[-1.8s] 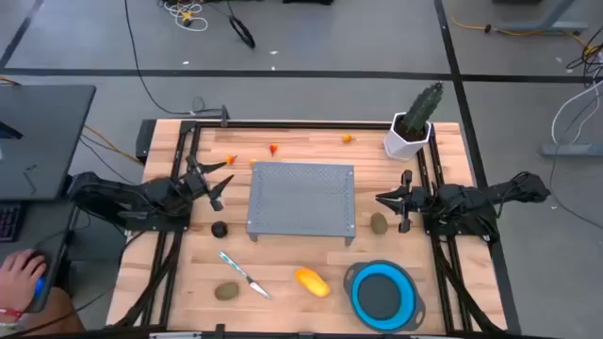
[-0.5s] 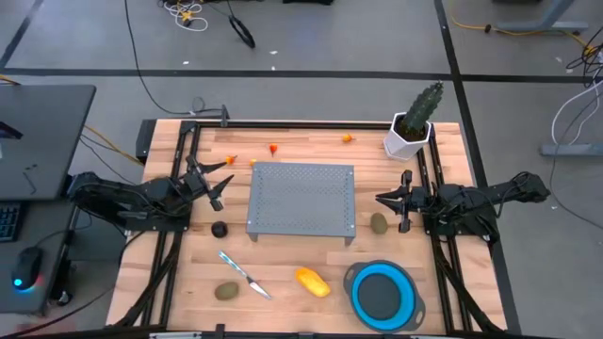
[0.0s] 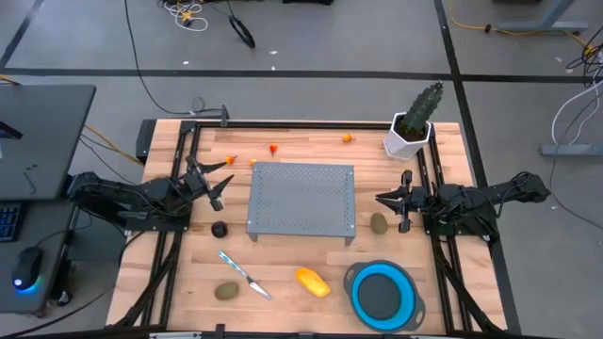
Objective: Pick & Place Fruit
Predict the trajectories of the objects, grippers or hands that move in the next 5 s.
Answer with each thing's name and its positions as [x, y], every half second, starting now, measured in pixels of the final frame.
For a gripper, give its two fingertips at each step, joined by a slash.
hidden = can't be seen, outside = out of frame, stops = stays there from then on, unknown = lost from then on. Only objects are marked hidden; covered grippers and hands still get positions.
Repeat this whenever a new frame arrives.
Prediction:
robot's right gripper: [376, 198]/[376, 196] [376, 198]/[376, 196] [376, 198]/[376, 196] [376, 198]/[376, 196] [376, 198]/[376, 196] [376, 198]/[376, 196] [376, 198]/[376, 196] [381, 201]/[380, 199] [385, 199]/[384, 197] [387, 175]/[387, 173] [386, 177]/[386, 176]

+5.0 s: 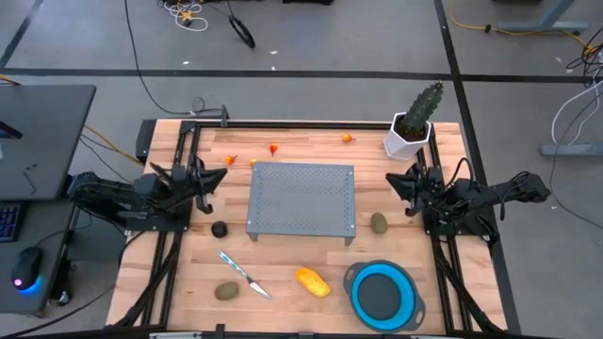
blue and gray colander: [383, 297] [383, 297] [383, 297] [383, 297] [383, 297] [383, 297] [383, 296] [383, 296] [383, 296] [378, 302] [351, 279]
robot's left gripper: [227, 171]/[227, 171] [229, 178]/[229, 178] [229, 178]/[229, 179] [230, 173]/[230, 174] [239, 165]/[239, 166] [248, 171]/[248, 172] stops
robot's right gripper: [386, 177]/[386, 176] [380, 214]/[379, 212] [366, 223]/[365, 220] [375, 245]/[373, 239] [386, 269]/[385, 258] [383, 267]/[383, 254] [382, 263]/[382, 252] [382, 264]/[382, 260] [378, 266]/[378, 262] [375, 272]/[375, 272] [343, 245]/[343, 245]

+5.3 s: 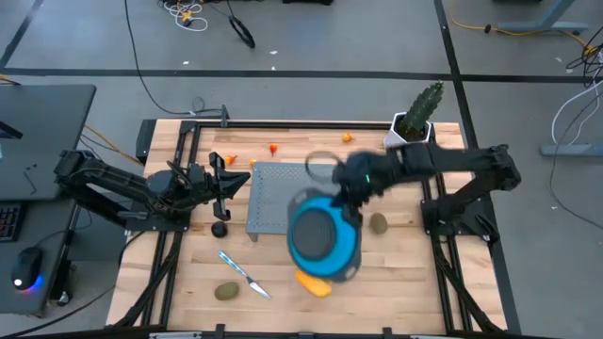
blue and gray colander: [323, 235] [324, 222] [324, 208] [325, 194] stops
robot's right gripper: [331, 204]/[331, 204] [329, 177]/[330, 176] [335, 171]/[336, 171] [336, 174]/[337, 172] [333, 172]/[335, 167] [345, 164]/[346, 154] [380, 207]/[380, 195] [398, 226]/[399, 214] [398, 226]/[399, 214] [393, 233]/[392, 220] [395, 233]/[397, 222]

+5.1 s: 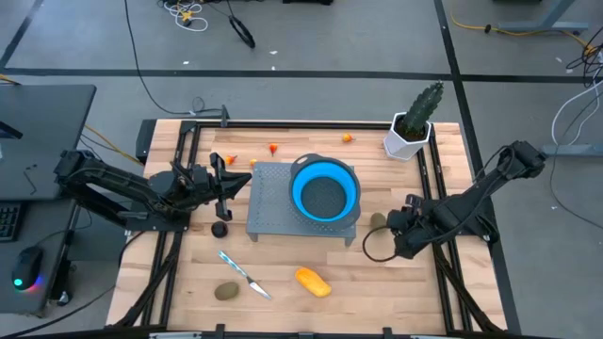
brown kiwi: [379, 223] [379, 223] [379, 223] [379, 223] [380, 223] [382, 222] [385, 211] [391, 187] [366, 183] [333, 184] [330, 188]
robot's left gripper: [251, 174]/[252, 176] [251, 173]/[251, 174] [246, 165]/[246, 166] [235, 154]/[235, 156] [227, 137]/[228, 138] [240, 130]/[241, 132] [243, 133]/[243, 134] [244, 137]/[245, 138] stops
robot's right gripper: [393, 232]/[396, 220] [385, 232]/[391, 221] [376, 224]/[388, 210] [375, 222]/[388, 211] [373, 221]/[386, 211] [375, 219]/[386, 210] [377, 223]/[384, 216] [382, 193]/[390, 185] [346, 176]/[352, 163] [320, 186]/[326, 171] [321, 193]/[329, 171]

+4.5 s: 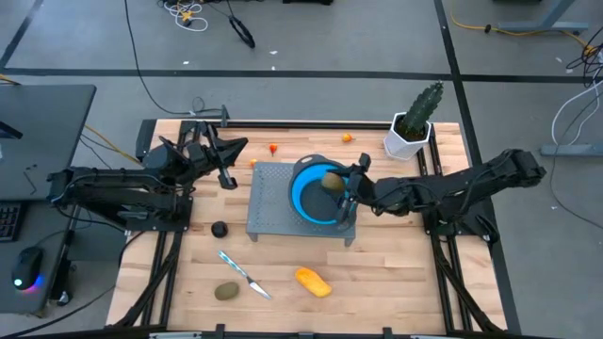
blue and gray colander: [323, 193] [323, 193] [325, 196] [329, 198] [328, 185] stops
brown kiwi: [333, 184] [330, 188] [330, 192] [334, 197] stops
robot's left gripper: [247, 139]/[248, 140] [248, 139]/[248, 140] [249, 141]/[250, 142] [255, 159]/[255, 161] [256, 161]/[256, 162] [256, 160]/[256, 161] [256, 160]/[256, 161] [256, 160]/[256, 161] [254, 195]/[254, 197] [261, 229]/[261, 231] [268, 241]/[267, 246]
robot's right gripper: [320, 186]/[326, 171] [321, 193]/[329, 171] [338, 247]/[337, 222] [335, 265]/[335, 247] [335, 260]/[335, 242] [350, 262]/[352, 246] [344, 251]/[348, 237] [338, 272]/[338, 257] [343, 267]/[344, 252] [357, 257]/[359, 242] [356, 261]/[356, 246]

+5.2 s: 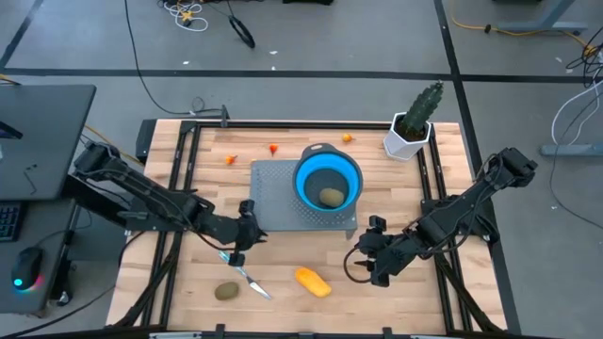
robot's left gripper: [267, 234]/[266, 239] [263, 238]/[262, 243] [259, 230]/[259, 233] [258, 230]/[258, 233] [260, 216]/[260, 219] [258, 219]/[258, 222] [256, 228]/[255, 231] [255, 233]/[254, 236] stops
robot's right gripper: [355, 262]/[355, 247] [344, 270]/[344, 255] [343, 247]/[346, 232] [342, 252]/[345, 238] [328, 280]/[328, 264] [310, 307]/[312, 289] [308, 301]/[313, 284] [302, 295]/[308, 276] [302, 291]/[309, 272] [305, 291]/[312, 273] [310, 286]/[317, 270]

